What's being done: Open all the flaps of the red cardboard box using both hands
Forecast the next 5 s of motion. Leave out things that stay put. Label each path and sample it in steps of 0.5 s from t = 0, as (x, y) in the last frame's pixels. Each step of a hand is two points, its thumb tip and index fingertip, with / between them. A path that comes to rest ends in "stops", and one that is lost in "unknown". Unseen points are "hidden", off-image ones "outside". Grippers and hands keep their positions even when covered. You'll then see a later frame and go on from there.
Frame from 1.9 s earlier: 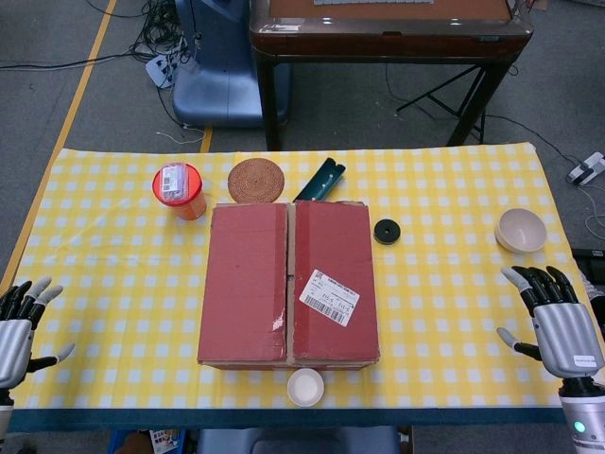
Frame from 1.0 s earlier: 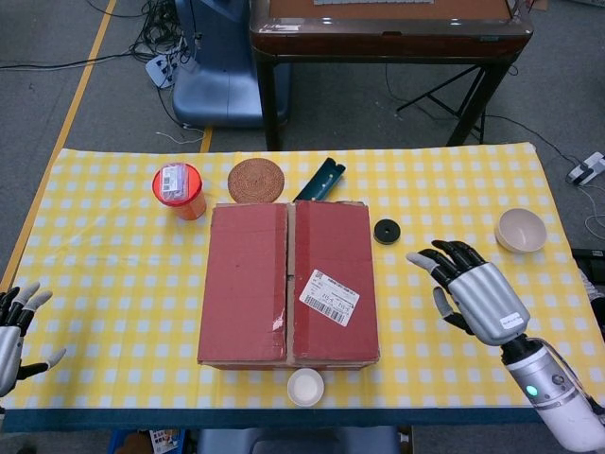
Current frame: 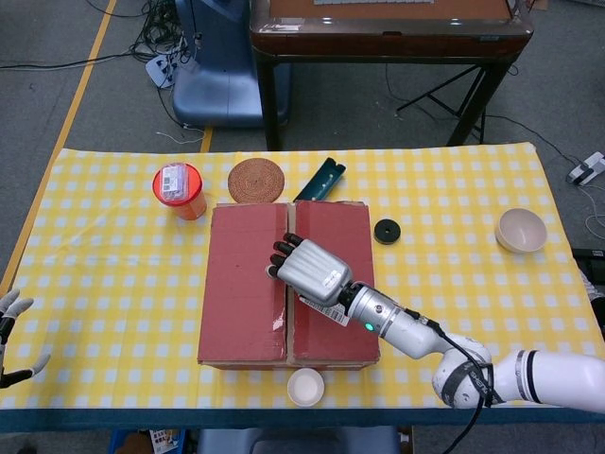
red cardboard box: (288, 286) (288, 285) (289, 284) (289, 282) (291, 281) (319, 280) (314, 285) stops
left robot hand: (49, 355)/(33, 301) (52, 352)/(35, 298) (53, 348)/(36, 295) (55, 344)/(38, 291) (56, 342)/(39, 288) (67, 341)/(55, 286) (99, 334)/(98, 277) (179, 341)/(196, 295) (256, 353)/(280, 316) (293, 354)/(309, 319) (294, 344)/(304, 311)
right robot hand: (295, 284)/(268, 274) (302, 284)/(279, 275) (312, 281)/(290, 271) (334, 274)/(311, 260) (369, 271)/(350, 259) (428, 278)/(410, 266) (467, 285)/(449, 281) (479, 278)/(461, 277) (485, 272)/(466, 271) (487, 273)/(469, 274) (489, 275)/(471, 276)

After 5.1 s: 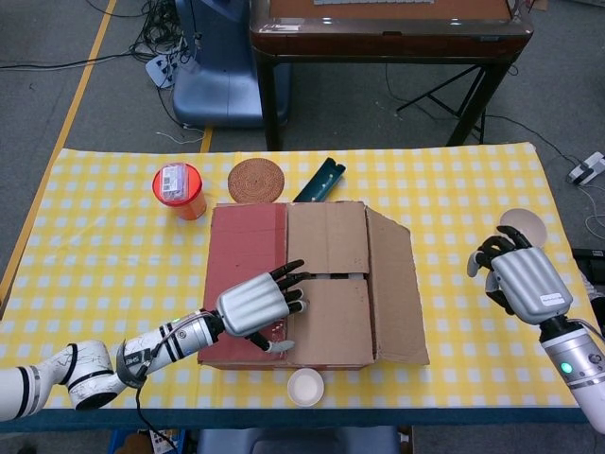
red cardboard box: (311, 287) (311, 287) (311, 284) (311, 282) (283, 282) (280, 284) (288, 286) stops
left robot hand: (294, 343)/(303, 310) (292, 340)/(296, 308) (283, 326)/(283, 291) (251, 304)/(248, 269) (214, 286)/(208, 251) (188, 276)/(180, 242) (156, 258)/(149, 227) (110, 256)/(101, 231) (88, 264)/(78, 241) (86, 270)/(75, 246) (81, 273)/(71, 249)
right robot hand: (490, 275)/(472, 276) (492, 275)/(473, 276) (493, 274)/(474, 275) (488, 272)/(469, 273) (486, 270)/(466, 271) (486, 270)/(466, 272) (473, 268)/(451, 265) (414, 264)/(390, 222) (359, 271)/(334, 219) (342, 276)/(311, 224) (343, 269)/(305, 208)

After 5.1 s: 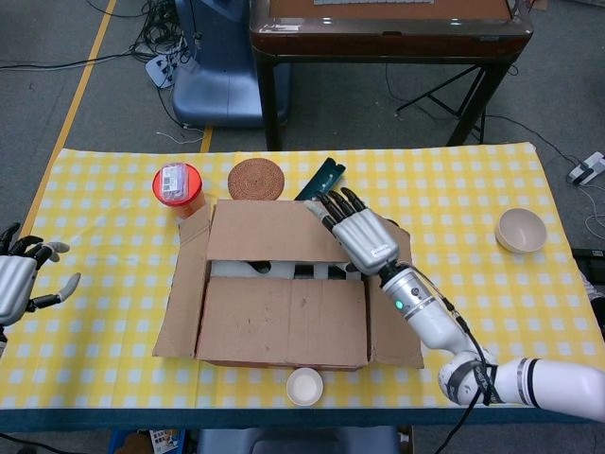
red cardboard box: (289, 286) (289, 285) (289, 268) (289, 275) (289, 281) stops
left robot hand: (79, 273)/(69, 250) (81, 276)/(71, 251) (83, 280)/(73, 255) (82, 283)/(73, 258) (85, 283)/(75, 258) (88, 286)/(78, 261) (88, 289)/(78, 265) (87, 292)/(77, 269) (91, 293)/(81, 271) stops
right robot hand: (344, 267)/(304, 202) (343, 215)/(322, 146) (350, 175)/(339, 107) (358, 165)/(352, 99) (359, 197)/(341, 148) (360, 249)/(337, 222) (335, 292)/(332, 255) (329, 297)/(332, 270) (337, 266)/(334, 268) (341, 270)/(335, 277) (339, 271)/(337, 281)

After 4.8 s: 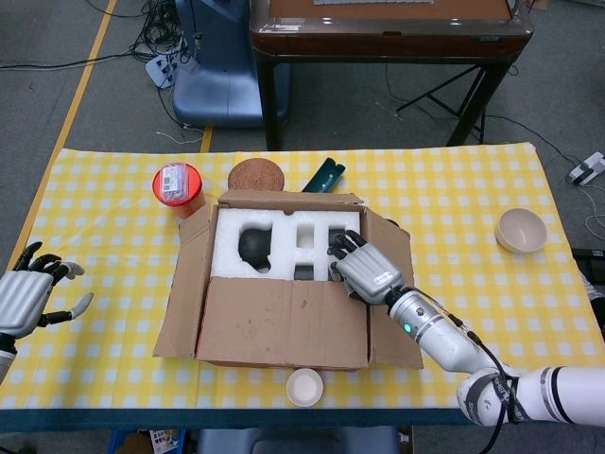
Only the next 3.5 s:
red cardboard box: (289, 282) (289, 283) (289, 285) (287, 288) (287, 288) (287, 288) (284, 307) (283, 322)
left robot hand: (93, 293)/(83, 272) (94, 293)/(85, 272) (98, 292)/(89, 272) (105, 291)/(95, 270) (108, 291)/(97, 270) (104, 292)/(94, 270) stops
right robot hand: (339, 271)/(337, 280) (339, 269)/(339, 282) (346, 275)/(340, 286) (360, 288)/(338, 293) (361, 306)/(332, 316) (360, 339)/(329, 364) (361, 359)/(331, 391) (366, 352)/(335, 381)

